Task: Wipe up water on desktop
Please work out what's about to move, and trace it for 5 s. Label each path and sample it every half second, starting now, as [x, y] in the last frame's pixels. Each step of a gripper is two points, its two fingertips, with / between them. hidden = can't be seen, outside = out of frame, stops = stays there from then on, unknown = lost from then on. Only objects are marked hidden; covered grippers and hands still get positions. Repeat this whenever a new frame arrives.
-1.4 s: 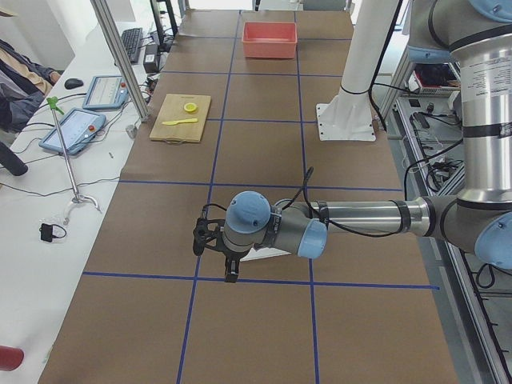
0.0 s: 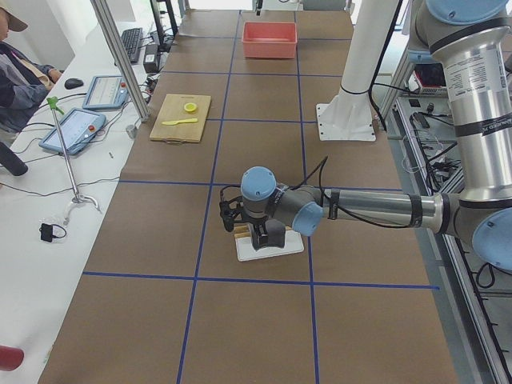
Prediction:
dark grey cloth: [269, 234] [268, 235] [268, 235] [266, 231] [255, 209] [244, 187] [243, 157] [247, 124] [251, 91] [254, 86] [257, 84]
robot's left gripper: [259, 238]/[253, 214] [270, 235]/[263, 214] [272, 236]/[267, 221] [271, 232]/[269, 228] [269, 224]/[269, 223] [253, 188]/[253, 187] [237, 116]/[237, 115] [245, 83]/[245, 83] [253, 75]/[253, 74] [256, 69]/[255, 69] [256, 69]/[255, 68]
robot's right gripper: [260, 16]/[259, 13] [261, 19]/[260, 16] [261, 20]/[260, 17] [260, 21]/[259, 17] [260, 21]/[259, 18] [254, 22]/[253, 19] [246, 35]/[245, 33] [254, 65]/[251, 62] [263, 78]/[258, 74] [263, 79]/[258, 76] [263, 78]/[262, 77]

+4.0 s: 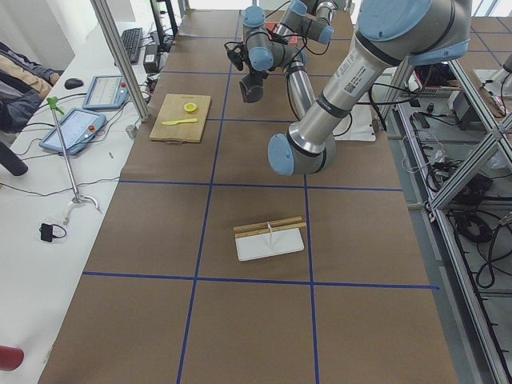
dark grey cloth: [251, 88] [254, 86] [258, 84] [267, 94] [272, 101] [274, 103] [277, 105] [276, 97] [274, 83] [273, 77] [272, 88]
robot's left gripper: [253, 74]/[253, 74] [256, 69]/[255, 69] [256, 69]/[255, 68] [238, 76]/[229, 62] [225, 92]/[215, 75] [216, 97]/[206, 79] [209, 102]/[199, 83] [205, 106]/[196, 86] [202, 109]/[193, 89] stops
robot's right gripper: [263, 78]/[258, 74] [263, 79]/[259, 76] [263, 77]/[262, 77] [271, 87]/[271, 87] [278, 93]/[279, 92] [280, 69]/[280, 68] [279, 94]/[279, 93] [275, 106]/[275, 106] [273, 73]/[273, 73] [272, 78]/[272, 77] [271, 98]/[271, 98]

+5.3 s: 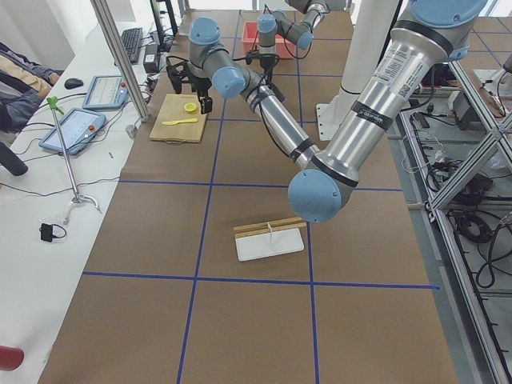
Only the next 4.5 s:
dark grey cloth: [271, 94] [267, 52] [264, 26] [265, 33] [266, 39] stops
robot's left gripper: [204, 113]/[196, 93] [203, 112]/[195, 91] [201, 113]/[193, 92] [190, 155]/[188, 133] [187, 226]/[197, 203] [210, 254]/[218, 227] [227, 267]/[232, 239] [228, 267]/[233, 239] [226, 268]/[231, 239] [236, 260]/[241, 232]
robot's right gripper: [270, 89]/[270, 88] [268, 47]/[268, 47] [265, 12]/[265, 11] [268, 9]/[268, 7] [267, 9]/[266, 2] [263, 9]/[264, 3] [263, 9]/[263, 3] [260, 8]/[260, 2] [257, 6]/outside [257, 5]/outside

